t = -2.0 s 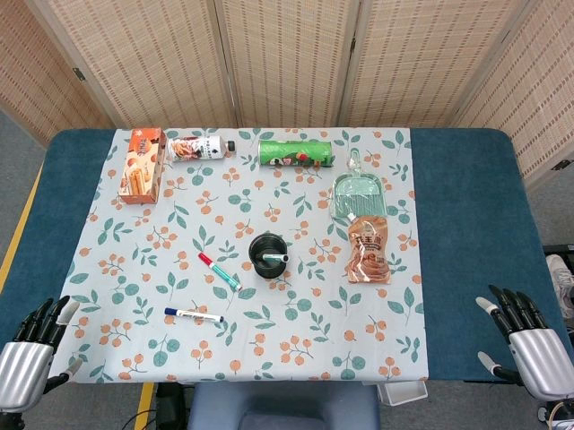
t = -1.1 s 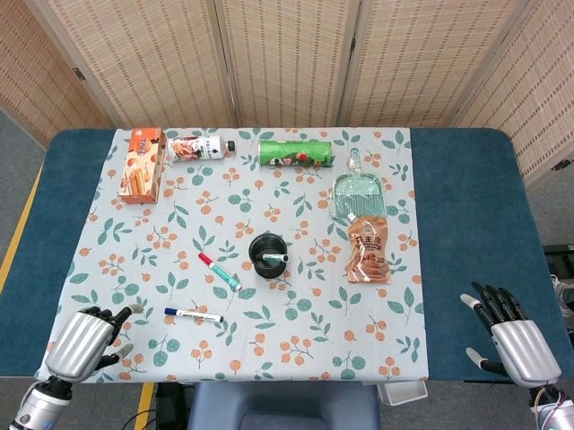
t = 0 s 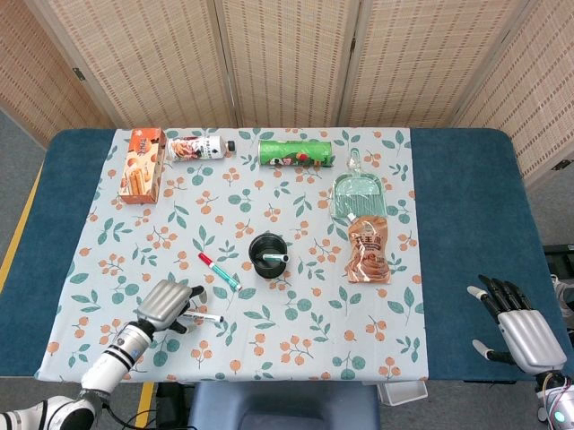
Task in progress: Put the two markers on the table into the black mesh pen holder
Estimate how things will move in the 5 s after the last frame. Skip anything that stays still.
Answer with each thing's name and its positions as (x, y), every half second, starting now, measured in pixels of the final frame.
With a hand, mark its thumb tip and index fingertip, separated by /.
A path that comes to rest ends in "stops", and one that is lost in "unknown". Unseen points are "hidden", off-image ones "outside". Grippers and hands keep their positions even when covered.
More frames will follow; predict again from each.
white marker with blue cap: (194, 315) (194, 315) (194, 315) (194, 315) (193, 315) (199, 301) (210, 249) (241, 232) (262, 232) (272, 233) (282, 239)
left robot hand: (195, 327)/(204, 301) (196, 322)/(205, 301) (191, 325)/(198, 309) (192, 322)/(197, 310) (191, 320)/(195, 309) (198, 307)/(199, 295) (212, 259)/(207, 249) (244, 241)/(238, 231) (265, 239)/(259, 228) (274, 239)/(269, 230) (283, 245)/(283, 231)
right robot hand: (474, 340)/(468, 288) (473, 340)/(467, 287) (471, 346)/(464, 292) (471, 344)/(464, 291) (471, 343)/(465, 290) (470, 342)/(464, 289) (474, 339)/(468, 286) (480, 340)/(476, 287) (483, 343)/(479, 289) (488, 343)/(485, 288) (489, 343)/(486, 289)

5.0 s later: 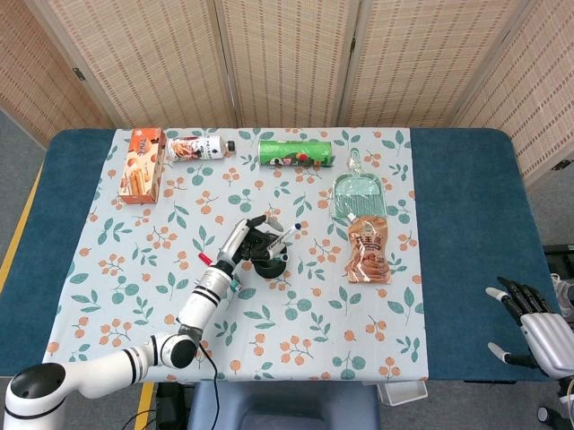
white marker with blue cap: (282, 239) (274, 255) stops
teal marker with red cap: (220, 271) (220, 271) (220, 271) (220, 271) (220, 271) (220, 271) (220, 271) (220, 271) (219, 272) (217, 275) (206, 268)
left robot hand: (283, 245)/(283, 231) (272, 255)/(268, 216) (212, 281)/(214, 238) (177, 321)/(190, 290) (195, 311)/(216, 283) (210, 293)/(231, 278) (213, 285)/(233, 274) (216, 282)/(233, 273) (218, 283)/(230, 276) (218, 285)/(228, 277) (211, 277)/(216, 265)
right robot hand: (489, 343)/(486, 289) (485, 347)/(480, 293) (477, 352)/(469, 298) (471, 351)/(462, 298) (472, 347)/(464, 294) (475, 344)/(469, 291) (477, 342)/(471, 290) (477, 340)/(473, 288) (478, 340)/(473, 287) (477, 340)/(471, 287) (474, 341)/(469, 289)

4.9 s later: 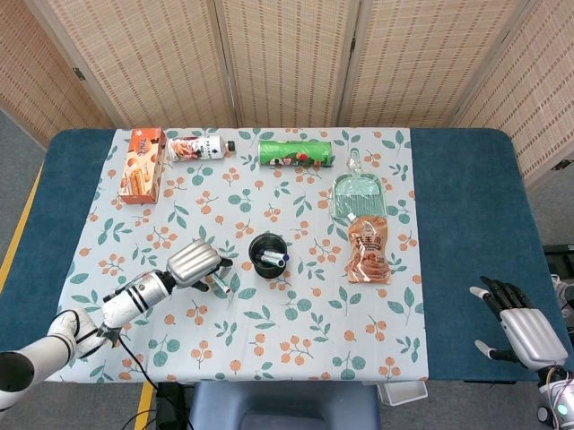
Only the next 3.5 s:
teal marker with red cap: (212, 274) (186, 242) (234, 243) (256, 235) (274, 239) (276, 251) stops
left robot hand: (215, 285)/(223, 273) (194, 245)/(187, 234) (244, 246)/(236, 234) (266, 235)/(258, 225) (283, 238)/(276, 228) (277, 250)/(275, 207) (189, 272)/(183, 209) (39, 328)/(31, 269)
right robot hand: (475, 341)/(470, 288) (471, 341)/(464, 289) (473, 343)/(466, 289) (479, 342)/(474, 288) (484, 341)/(480, 287) (486, 342)/(483, 288) (486, 341)/(483, 287) (485, 334)/(483, 281)

